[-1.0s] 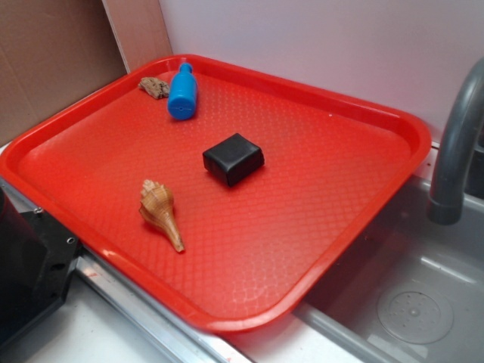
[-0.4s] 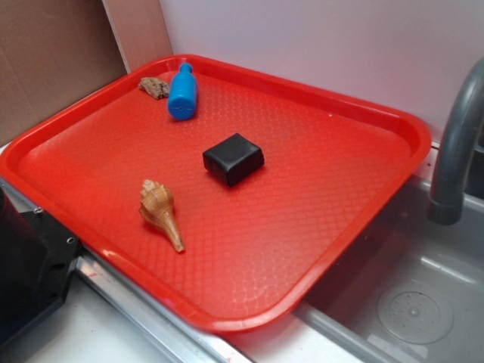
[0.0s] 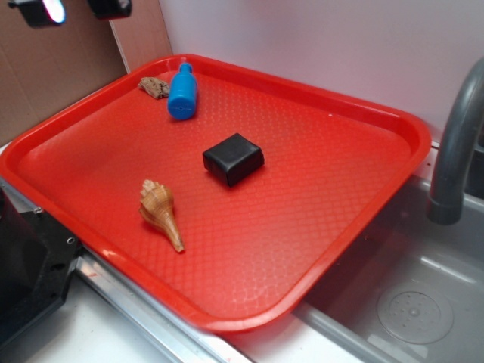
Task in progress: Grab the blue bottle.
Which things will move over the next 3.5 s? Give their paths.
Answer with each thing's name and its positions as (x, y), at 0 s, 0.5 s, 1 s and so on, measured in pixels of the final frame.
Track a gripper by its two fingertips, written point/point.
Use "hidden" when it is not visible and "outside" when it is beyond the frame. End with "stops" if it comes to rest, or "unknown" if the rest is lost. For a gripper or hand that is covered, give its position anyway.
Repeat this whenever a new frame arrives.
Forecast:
blue bottle: (183, 94) (183, 94) (183, 94) (183, 94) (181, 95) (175, 90) (147, 48) (94, 10)
robot's right gripper: (64, 28)/(116, 21) (101, 32)/(153, 25) (114, 44)/(166, 38) (146, 80)/(193, 77) (166, 107)/(206, 103) (168, 105)/(205, 103) (134, 39)/(176, 39) (93, 12)/(131, 15)

